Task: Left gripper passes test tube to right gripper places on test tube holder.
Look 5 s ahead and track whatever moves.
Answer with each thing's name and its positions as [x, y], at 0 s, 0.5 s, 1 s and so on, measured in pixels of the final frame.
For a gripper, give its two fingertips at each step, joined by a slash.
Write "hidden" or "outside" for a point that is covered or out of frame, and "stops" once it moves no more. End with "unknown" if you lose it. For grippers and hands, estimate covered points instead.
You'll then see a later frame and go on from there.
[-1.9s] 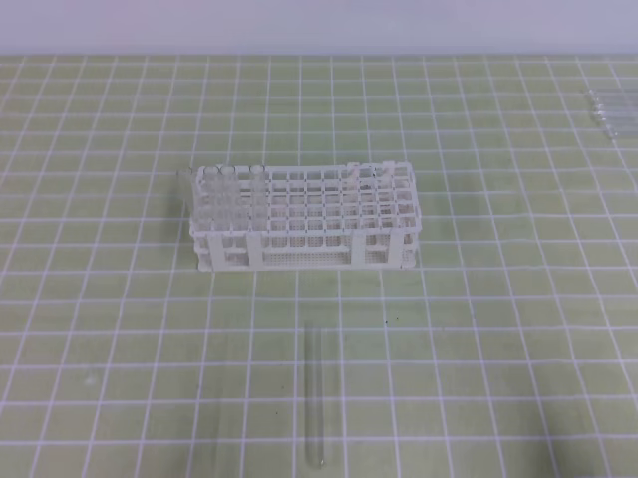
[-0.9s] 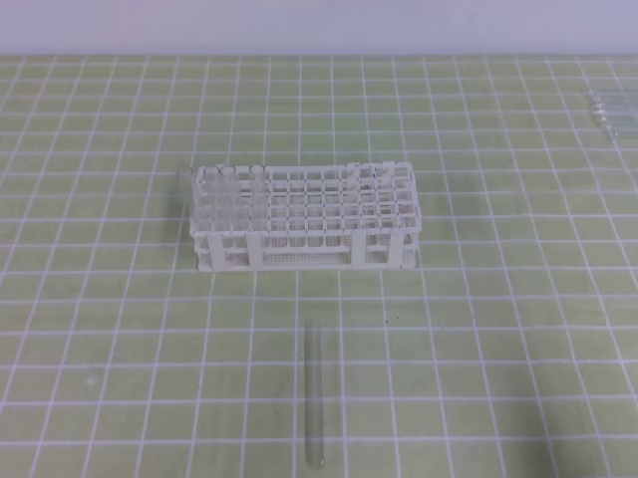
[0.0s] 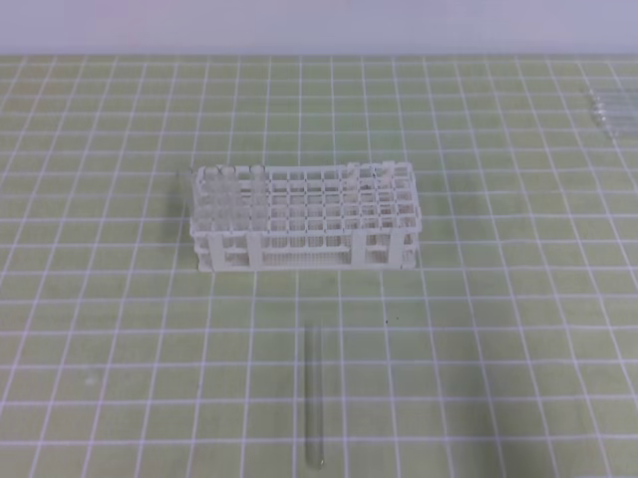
left gripper: outside outside [120, 396]/[164, 398] [256, 388]/[302, 396] [280, 406]/[327, 417] [288, 403]/[336, 409] [286, 411]/[334, 418] [291, 415]/[336, 425] [290, 412]/[335, 422] [296, 414]/[323, 421] [291, 414]/[312, 425]
right gripper: outside [631, 301]/[635, 275] [627, 315]/[629, 290] [629, 323]/[630, 298] [631, 327]/[632, 302] [631, 327]/[632, 302] [631, 327]/[632, 302] [631, 327]/[632, 302] [626, 330]/[626, 306] stops

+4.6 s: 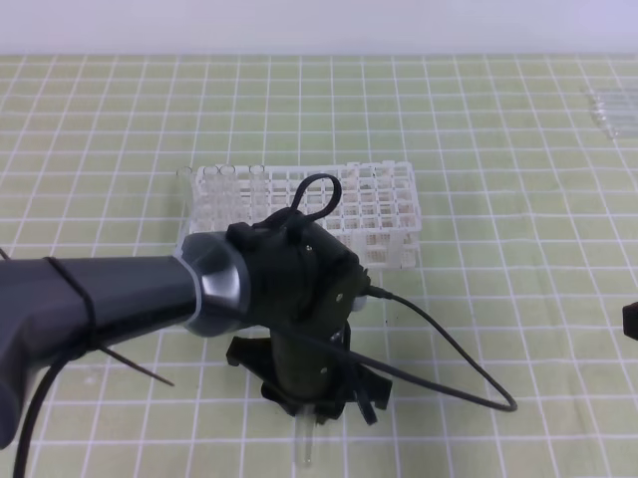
clear glass test tube: [310, 393] [308, 393] [305, 351] [250, 297] [161, 315] [134, 330] [127, 329] [126, 316] [113, 269] [169, 244] [188, 251]
left gripper: [298, 414]/[320, 421] [289, 414]/[309, 426] [277, 375]/[297, 389] [221, 324]/[243, 339] [146, 337]/[172, 355] [132, 341]/[159, 368] [131, 341]/[159, 368] [133, 332]/[161, 357] [117, 290]/[145, 309] [170, 266]/[198, 287] [190, 269]/[216, 291]
right gripper: [625, 332]/[625, 308] [624, 332]/[624, 308] [622, 331]/[622, 307] [598, 302]/[601, 277] [514, 232]/[519, 207] [381, 155]/[390, 133] [353, 199]/[363, 180] [347, 258]/[358, 241] [323, 237]/[335, 219] [246, 219]/[297, 169] [207, 230]/[262, 178]

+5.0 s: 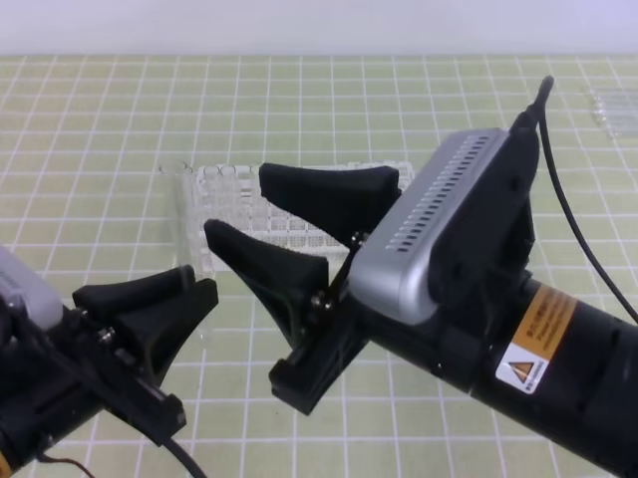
clear glass test tube: [188, 251] [187, 249] [186, 246] [184, 244] [192, 241] [197, 239] [203, 245] [205, 250] [205, 251] [205, 251] [220, 248]
left gripper: [190, 269]/[216, 291] [188, 269]/[215, 290] [186, 268]/[213, 290] [184, 268]/[211, 290] [195, 263]/[222, 285] [201, 260]/[227, 282] [202, 266]/[228, 288] [202, 271]/[228, 293] [202, 271]/[228, 293] [202, 271]/[229, 294] [200, 268]/[237, 301]
right gripper: [207, 230]/[262, 178] [178, 228]/[237, 175] [148, 227]/[212, 172] [119, 225]/[186, 168] [148, 206]/[216, 150] [155, 202]/[223, 150] [150, 207]/[215, 156] [148, 207]/[202, 168] [150, 202]/[183, 180] [150, 201]/[174, 181] [165, 199]/[189, 179]

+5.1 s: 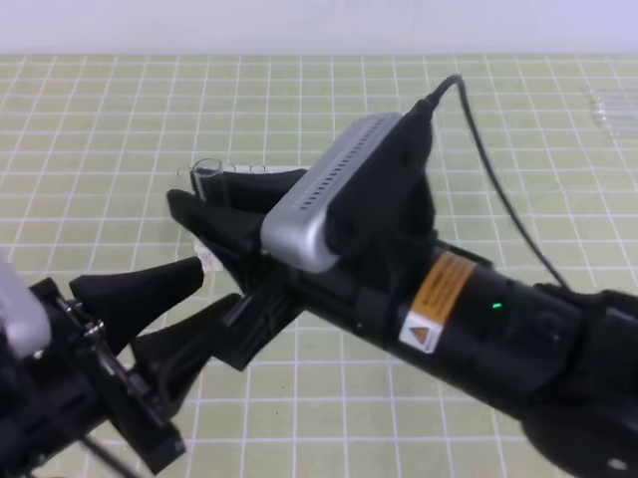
clear glass test tube: [223, 247] [267, 220] [276, 217] [305, 200] [383, 145] [405, 120] [387, 112] [331, 119] [286, 127] [284, 142] [281, 153]
left gripper: [199, 267]/[239, 303] [108, 355]/[135, 386] [42, 388]/[69, 411] [45, 390]/[67, 407] stops
right gripper: [169, 198]/[192, 178] [209, 175]/[234, 154] [221, 171]/[245, 151] [254, 154]/[278, 137] [337, 97]/[361, 83] [363, 68]/[388, 54] [349, 58]/[374, 45] [298, 66]/[321, 55] [257, 75]/[278, 67] [257, 91]/[278, 83] [254, 101]/[275, 94]

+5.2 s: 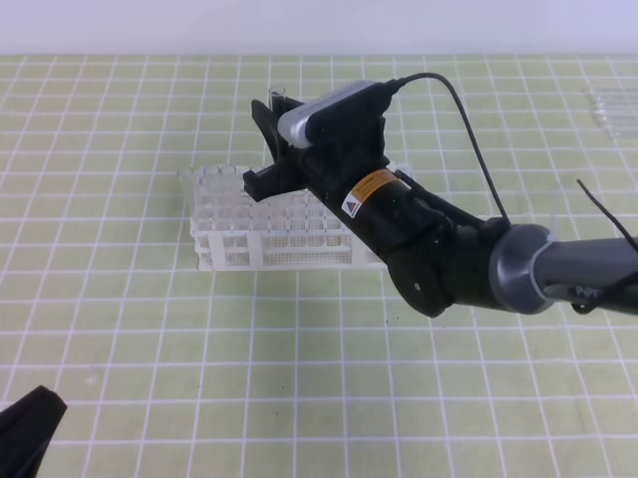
clear glass test tube: [280, 156] [278, 163] [277, 169] [277, 185] [278, 202] stops
right gripper: [253, 106]/[274, 98] [252, 114]/[272, 106] [250, 122]/[270, 114] [243, 128]/[268, 117] [236, 126]/[269, 109] [263, 97]/[294, 78] [365, 88]/[378, 74] [453, 134]/[467, 118] [540, 181]/[556, 161] outside outside

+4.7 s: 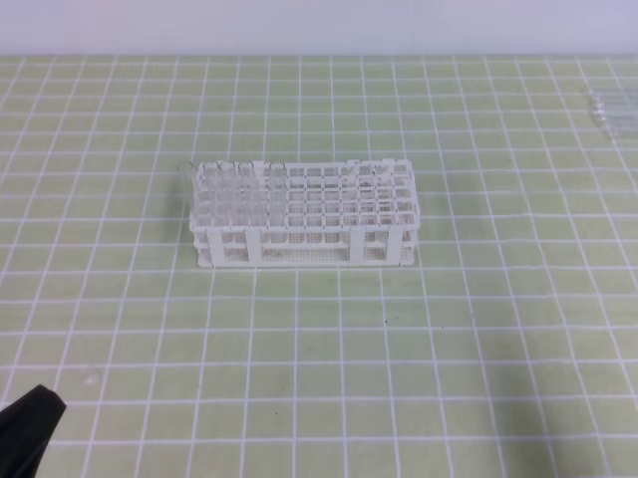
left gripper: [42, 387]/[65, 405] [42, 387]/[65, 405] [43, 387]/[67, 405] [26, 379]/[50, 396] [10, 366]/[31, 382] [14, 361]/[24, 378] [17, 384]/[31, 400] outside outside outside outside

